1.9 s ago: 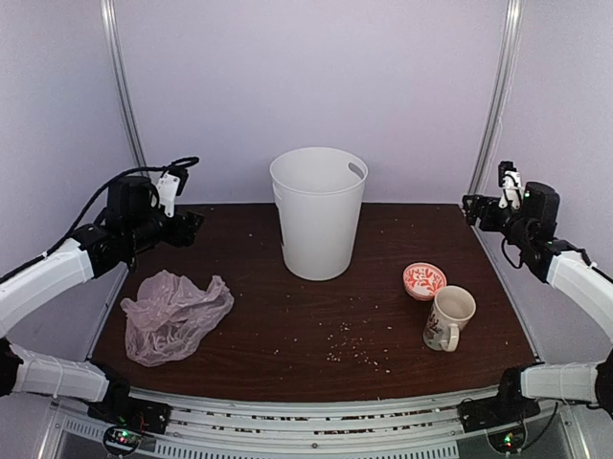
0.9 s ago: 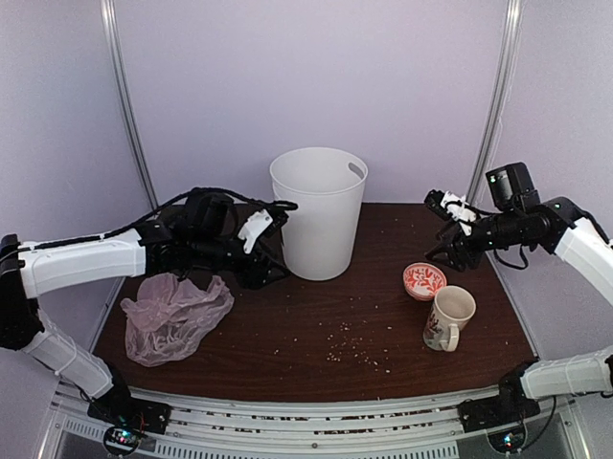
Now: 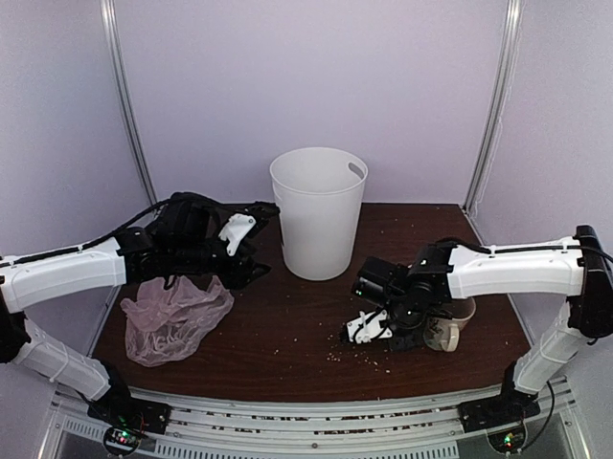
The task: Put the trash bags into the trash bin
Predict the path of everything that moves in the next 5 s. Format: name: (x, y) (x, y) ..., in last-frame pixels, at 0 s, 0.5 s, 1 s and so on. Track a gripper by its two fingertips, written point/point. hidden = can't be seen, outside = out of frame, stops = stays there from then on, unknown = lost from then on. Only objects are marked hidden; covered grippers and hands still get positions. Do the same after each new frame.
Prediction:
pink plastic bag: (173, 317) (173, 317) (173, 317) (173, 317) (173, 317) (173, 317) (173, 317) (173, 317) (176, 318) (209, 327) (263, 318)
cream patterned mug: (448, 317) (448, 317) (452, 317) (465, 307) (476, 300) stops
robot's left gripper: (256, 251)/(269, 269) (255, 251)/(268, 269) (254, 249)/(268, 268) (255, 250)/(268, 268) (255, 250)/(269, 269) (255, 251)/(269, 269) (224, 205)/(255, 226) (218, 270)/(242, 294) (203, 280)/(223, 305) (267, 315)/(267, 315) (290, 305)/(302, 334)
robot's right gripper: (390, 339)/(390, 339) (417, 340)/(417, 340) (427, 339)/(427, 339) (443, 329)/(443, 329) (454, 319)/(454, 319) (413, 307)/(413, 303) (372, 281)/(380, 259) (373, 290)/(380, 266) (374, 291)/(380, 267) (377, 292)/(384, 267) (384, 289)/(391, 265)

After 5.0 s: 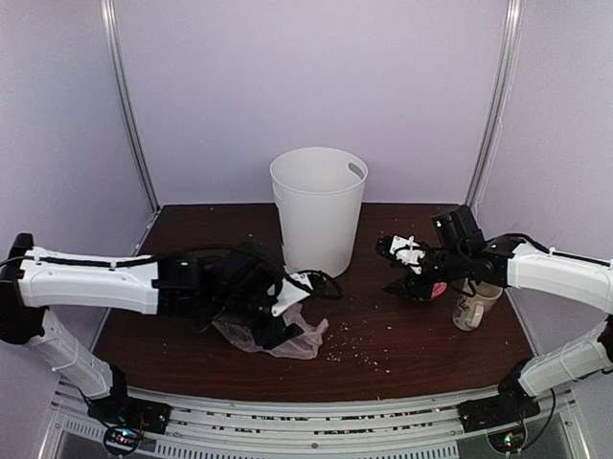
pink plastic bag: (267, 317) (271, 316) (273, 316) (283, 309) (307, 310) (312, 306) (314, 302) (310, 301) (308, 301) (309, 301) (307, 294)
robot's left gripper: (288, 301)/(301, 332) (219, 274)/(247, 296) (238, 316)/(252, 330) (271, 332)/(283, 347) (340, 290)/(354, 302) (334, 285)/(354, 294) (336, 294)/(356, 315) (234, 283)/(262, 293) (217, 314)/(234, 317) (247, 304)/(259, 307) (245, 286)/(246, 286)
robot's right gripper: (384, 290)/(391, 266) (364, 331)/(363, 306) (329, 338)/(327, 314) (331, 325)/(331, 324) (366, 314)/(366, 314) (401, 298)/(401, 298) (397, 290)/(397, 290) stops

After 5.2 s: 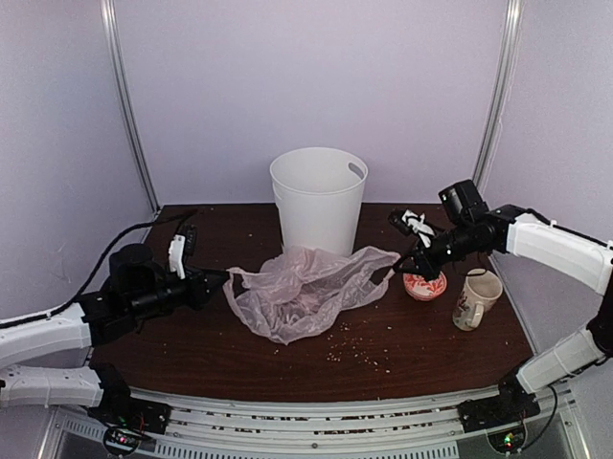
pink plastic bag: (306, 292) (261, 227) (227, 271) (207, 128) (225, 215) (255, 276) (225, 234) (224, 225) (225, 223) (239, 249) (221, 172)
robot's left gripper: (227, 273)/(227, 273) (183, 194)/(183, 194) (177, 209)/(177, 209) (140, 141)/(140, 141) (117, 183)/(117, 183) (171, 213)/(171, 213) (154, 99)/(154, 99) (171, 222)/(171, 222) (117, 159)/(118, 159) (148, 190)/(148, 190) (124, 85)/(124, 85)
robot's right gripper: (395, 267)/(395, 267) (337, 193)/(337, 193) (269, 225)/(269, 225) (287, 173)/(288, 173) (315, 263)/(315, 263) (295, 207)/(295, 207) (282, 114)/(282, 114) (300, 217)/(300, 217) (332, 177)/(332, 177) (291, 195)/(291, 195) (294, 86)/(294, 85)

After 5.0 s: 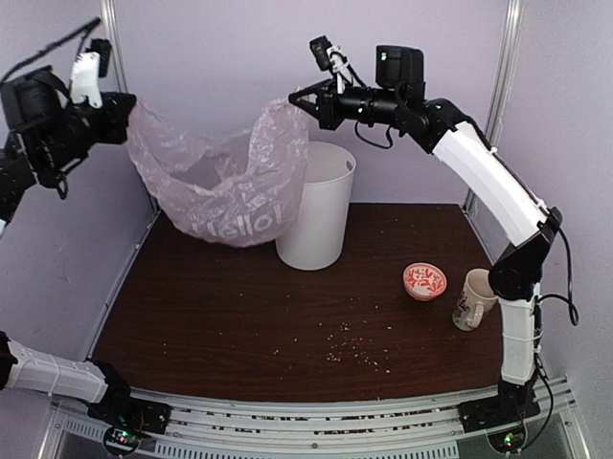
pink plastic bag: (223, 178) (183, 77) (222, 282) (244, 287) (219, 256) (200, 152) (227, 207) (215, 250) (222, 263) (228, 268) (206, 272)
robot's left gripper: (133, 99)/(133, 99) (172, 212)/(172, 212) (135, 197)/(135, 197) (142, 186)/(142, 186) (147, 126)/(147, 126) (111, 113)/(111, 113) (127, 210)/(127, 210) (139, 212)/(139, 212) (154, 181)/(154, 181) (118, 182)/(118, 182) (97, 192)/(97, 192)
robot's right gripper: (291, 98)/(291, 98) (279, 158)/(279, 158) (290, 317)/(290, 317) (278, 192)/(279, 192) (267, 174)/(267, 174) (288, 83)/(288, 83) (272, 284)/(272, 284) (255, 244)/(255, 244) (259, 171)/(259, 171) (271, 197)/(275, 191) (329, 150)/(337, 145)

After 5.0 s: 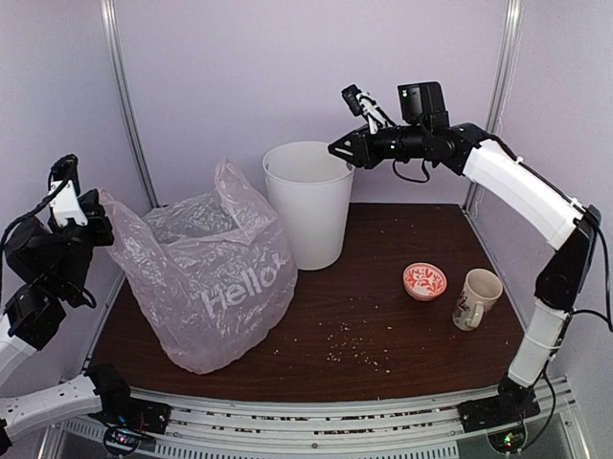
pink plastic bag: (206, 272) (204, 277) (202, 283) (202, 287) (202, 288) (202, 289) (202, 289) (202, 290) (202, 290) (202, 290) (200, 272)
white trash bin: (309, 204) (309, 204) (309, 204) (309, 204) (309, 204) (313, 205) (331, 207) (324, 209) (330, 236) (334, 241) (335, 242)
robot's left gripper: (97, 192)/(97, 192) (102, 197)/(102, 197) (104, 198)/(104, 198) (105, 199)/(105, 199) (105, 199)/(105, 199) (106, 198)/(106, 198) (106, 198)/(106, 198) (106, 200)/(106, 200) (105, 200)/(105, 200) (105, 201)/(105, 201) (127, 163)/(127, 163)
robot's right gripper: (329, 150)/(337, 145) (348, 161)/(359, 157) (346, 161)/(359, 158) (333, 161)/(342, 152) (322, 178)/(328, 169) (307, 198)/(311, 189) (307, 210)/(309, 202) (305, 219)/(306, 218) (317, 228)/(317, 227) (315, 233)/(317, 221) (290, 201)/(297, 184)

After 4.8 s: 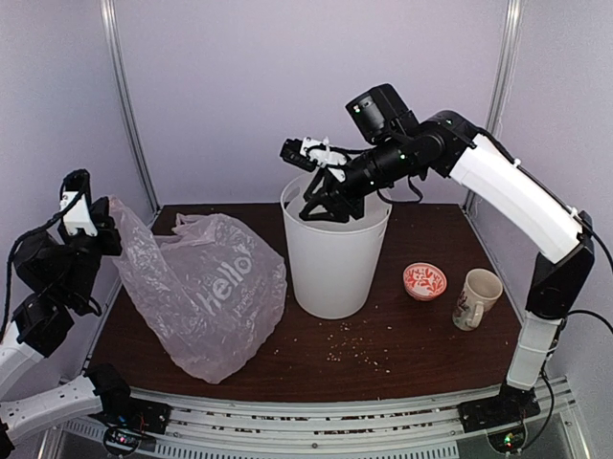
pink plastic bag: (202, 290) (200, 262) (202, 264) (192, 280) (182, 291) (175, 292) (169, 289) (167, 286) (167, 286) (169, 280) (172, 271)
robot's left gripper: (107, 199)/(107, 199) (150, 144)/(150, 144) (167, 232)/(167, 232) (168, 252)/(168, 252) (157, 246)/(157, 246) (151, 240)/(151, 240) (148, 237)/(148, 237) (151, 237)/(151, 237) (151, 238)/(151, 238) (151, 240)/(151, 240) (144, 232)/(144, 232)
robot's right gripper: (303, 216)/(307, 198) (283, 189)/(292, 174) (265, 201)/(276, 186) (220, 245)/(231, 226) (234, 255)/(246, 236) (249, 271)/(257, 255) (264, 311)/(274, 288) (246, 347)/(259, 320) (239, 345)/(254, 331) (246, 328)/(247, 327) (223, 269)/(223, 269)

